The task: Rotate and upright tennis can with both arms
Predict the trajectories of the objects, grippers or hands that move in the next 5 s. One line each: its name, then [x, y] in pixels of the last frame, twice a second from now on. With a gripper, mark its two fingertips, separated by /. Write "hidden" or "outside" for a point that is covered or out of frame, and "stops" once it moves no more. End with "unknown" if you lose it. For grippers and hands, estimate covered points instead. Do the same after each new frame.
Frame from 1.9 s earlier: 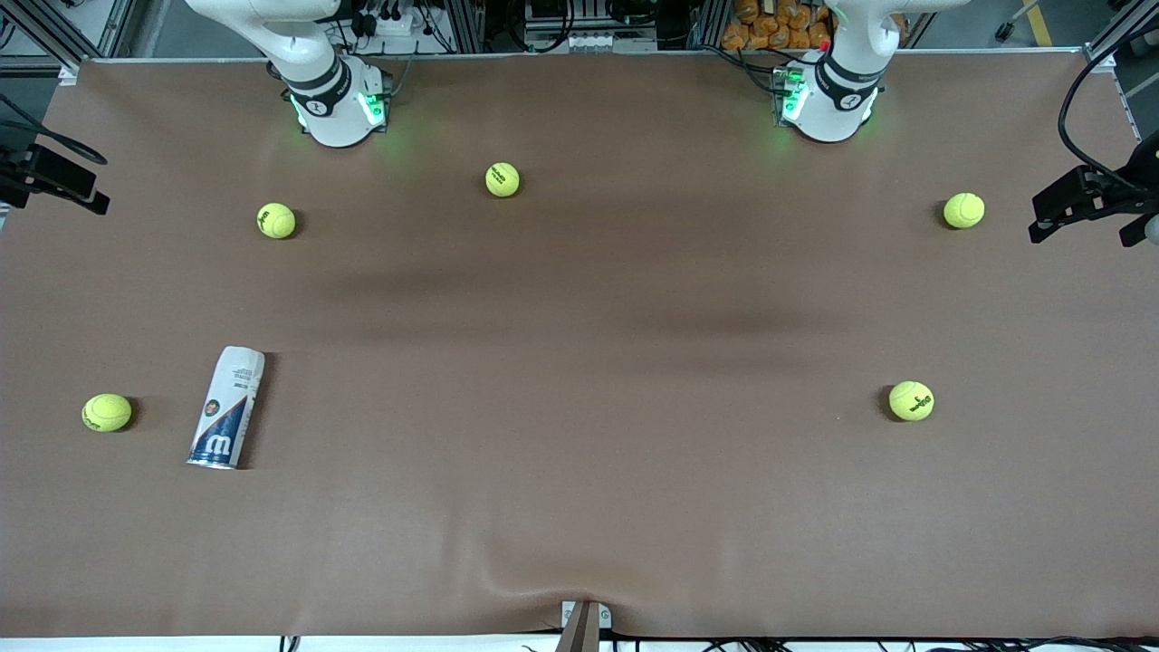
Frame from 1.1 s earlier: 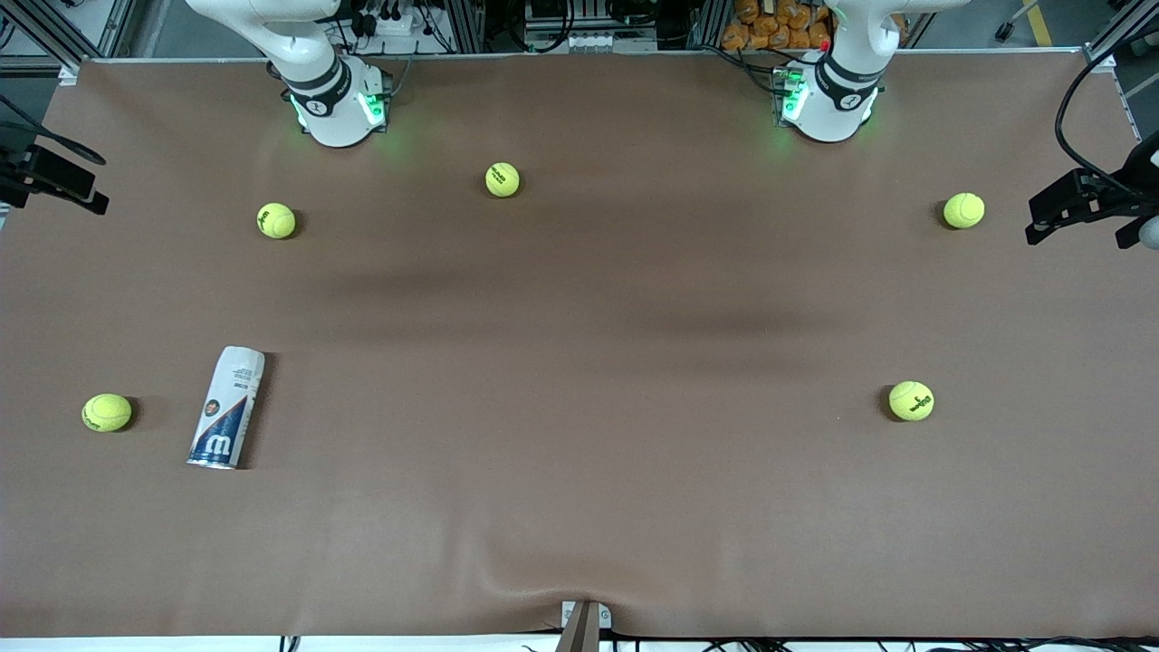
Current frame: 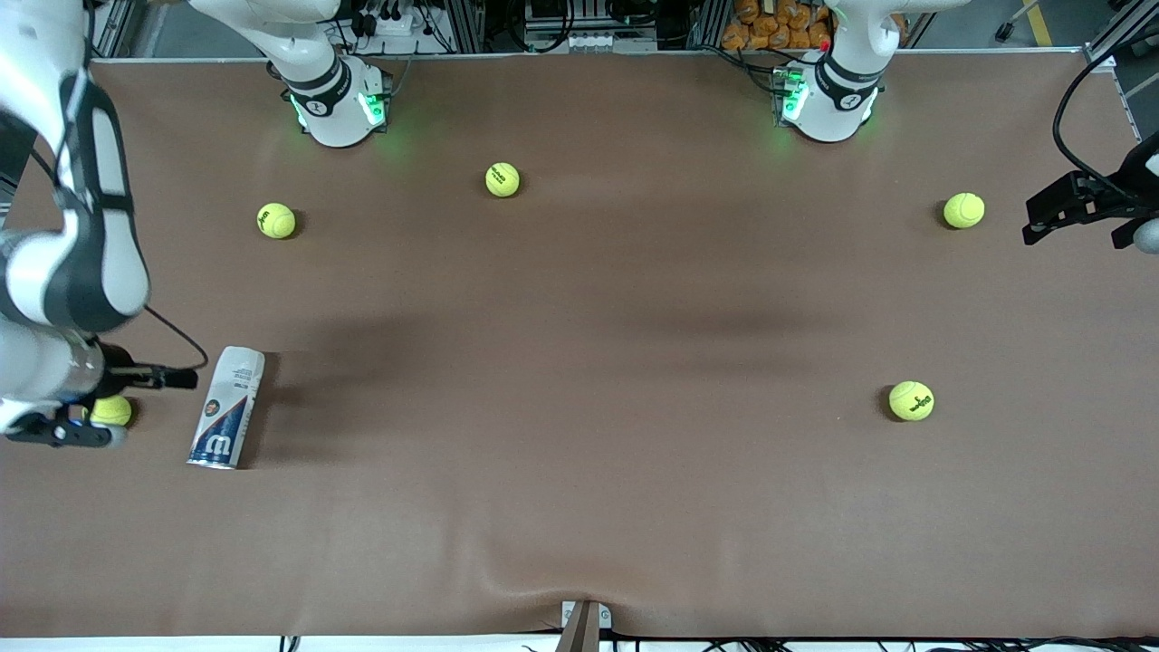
white and blue tennis can: [226, 407] [226, 407] [225, 407] [241, 414] [290, 433] [390, 436] [485, 399] [546, 378] [557, 381] [561, 378] [561, 363]
robot's right gripper: [132, 376]/[190, 381] [179, 408]/[227, 411] [203, 407]/[247, 406] [209, 409]/[239, 407] [237, 445]/[267, 426] [376, 452]/[391, 415] [500, 420]/[501, 385] [556, 392]/[555, 360] [561, 399]/[557, 360] [565, 399]/[562, 352] [531, 385]/[545, 333]

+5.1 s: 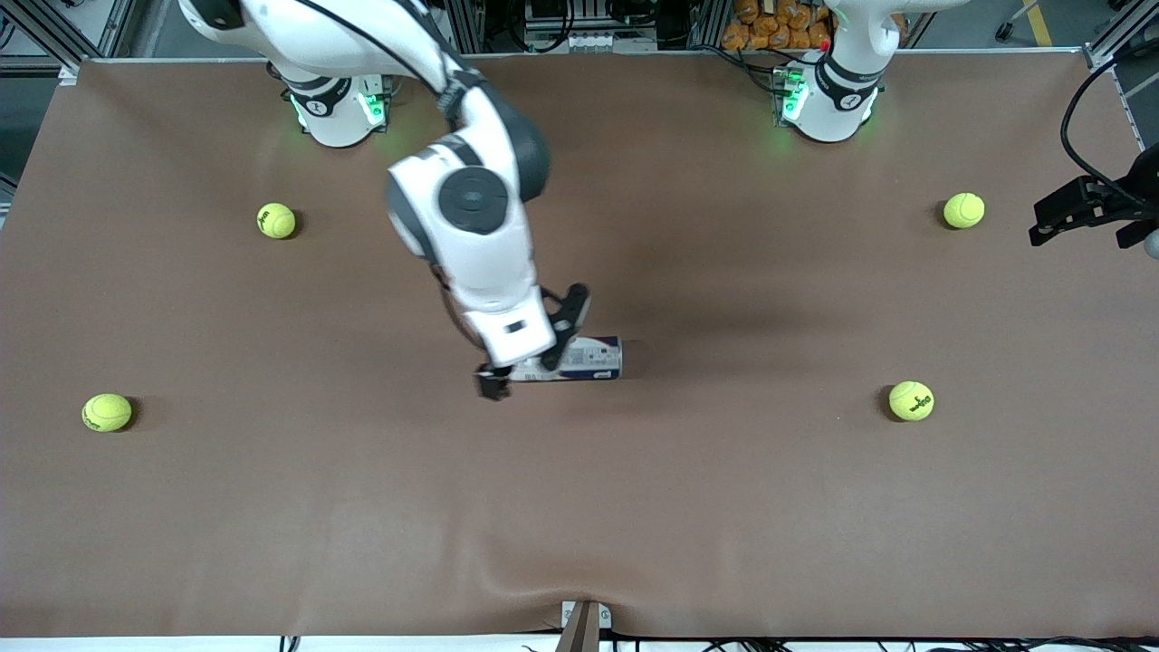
robot's left gripper: [1035, 240]/[1116, 241] [1003, 253]/[1075, 257] [921, 283]/[971, 290] [822, 324]/[847, 327] [745, 355]/[763, 356] [686, 357]/[702, 362] [644, 360]/[658, 365] [614, 355]/[628, 359] [609, 359]/[614, 360] [610, 361]/[611, 361] [601, 365]/[601, 366]
robot's right gripper: [501, 393]/[525, 342] [335, 414]/[394, 374] [147, 360]/[225, 335] [70, 268]/[145, 261] [45, 216]/[116, 219] [23, 199]/[97, 203] stops

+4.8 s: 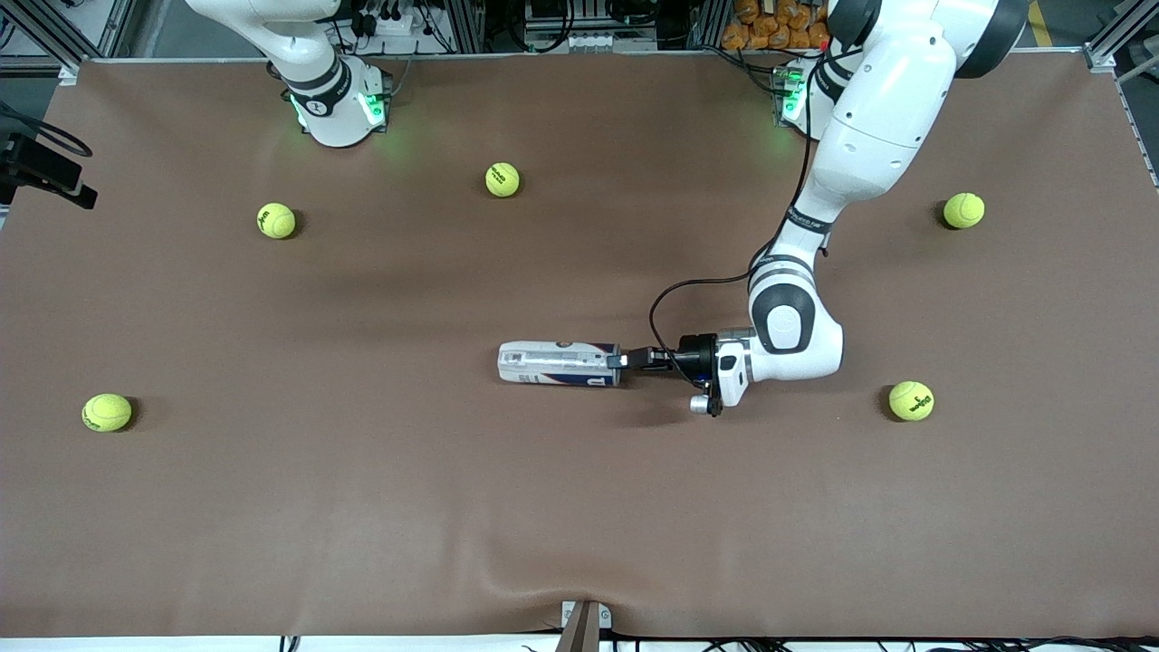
white and blue tennis can: [558, 364] [558, 356] [558, 329] [593, 293] [601, 276] [597, 283] stops
robot's left gripper: [607, 363]/[608, 364] [599, 360]/[600, 360] [576, 324]/[578, 324] [588, 275]/[590, 275] [581, 263]/[584, 262] [576, 270]/[579, 270] [572, 275]/[580, 273] [557, 277]/[589, 269] [556, 265]/[614, 249] [667, 303]/[731, 283] [795, 339]/[863, 322]

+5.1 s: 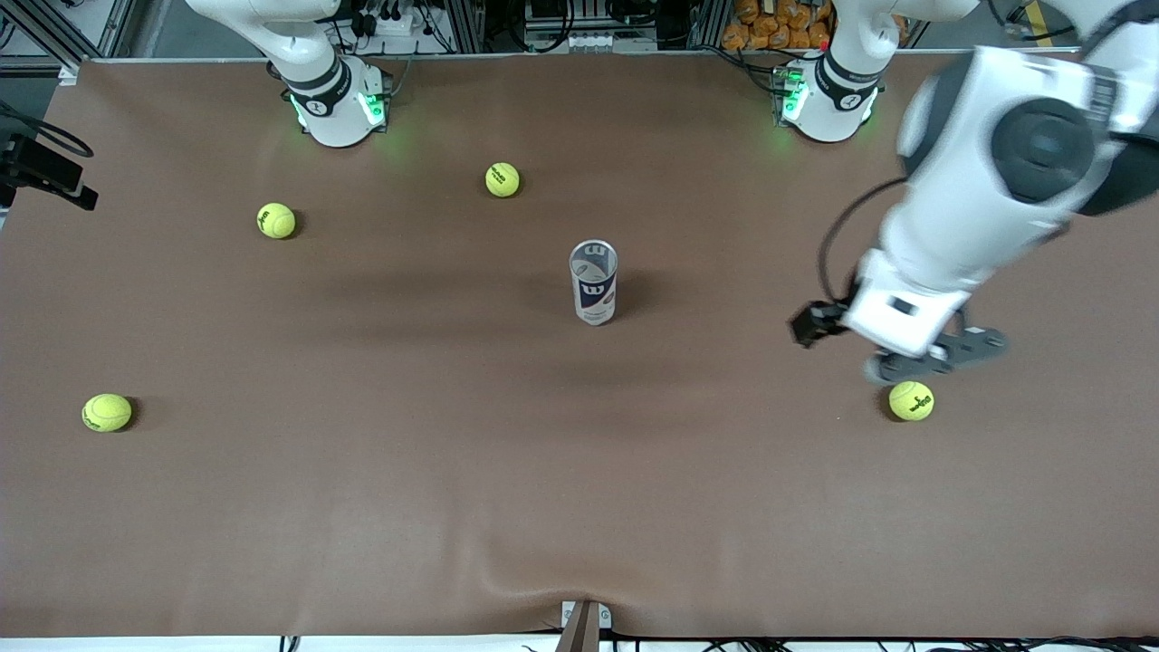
robot's left gripper: [810, 342]/[878, 326] [900, 317]/[972, 306] [908, 188]/[986, 178] [929, 208]/[1007, 199] [957, 220]/[1037, 216] [1001, 225]/[1082, 220] [1012, 223]/[1095, 222] [1020, 224]/[1102, 223] [1020, 225]/[1102, 222] [1020, 225]/[1102, 222] [1015, 218]/[1096, 215]

